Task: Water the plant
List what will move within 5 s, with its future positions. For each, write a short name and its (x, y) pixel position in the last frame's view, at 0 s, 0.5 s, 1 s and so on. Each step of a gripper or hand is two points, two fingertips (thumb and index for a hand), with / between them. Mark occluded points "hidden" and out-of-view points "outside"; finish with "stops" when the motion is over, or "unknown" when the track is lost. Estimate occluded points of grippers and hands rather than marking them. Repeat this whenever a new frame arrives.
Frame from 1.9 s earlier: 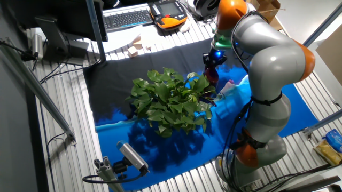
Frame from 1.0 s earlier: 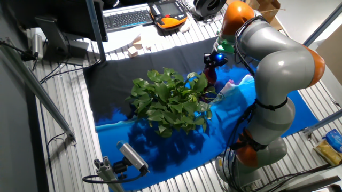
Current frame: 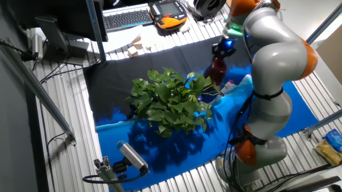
dark red watering can: (215, 73) (218, 73) (220, 73) stops
gripper: (214, 59)/(220, 60) (226, 56)/(232, 59) (227, 57)/(232, 60) (226, 57)/(231, 60) (226, 57)/(231, 61) stops

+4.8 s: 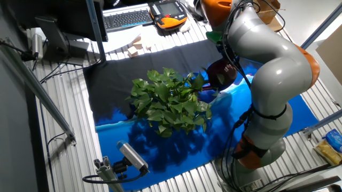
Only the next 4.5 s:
human hand: outside outside outside (126, 4)/(131, 6) (126, 12)/(133, 15) (126, 11)/(133, 14) (125, 9)/(133, 10) (123, 6)/(130, 7) (119, 5)/(126, 6) (115, 7)/(121, 7)
gripper: (225, 59)/(229, 63) (225, 59)/(229, 63) (225, 59)/(229, 63) (224, 59)/(229, 63) (224, 59)/(229, 63) (224, 59)/(229, 63) (225, 59)/(230, 62) (225, 57)/(230, 60) (224, 55)/(229, 57) (221, 54)/(227, 56)

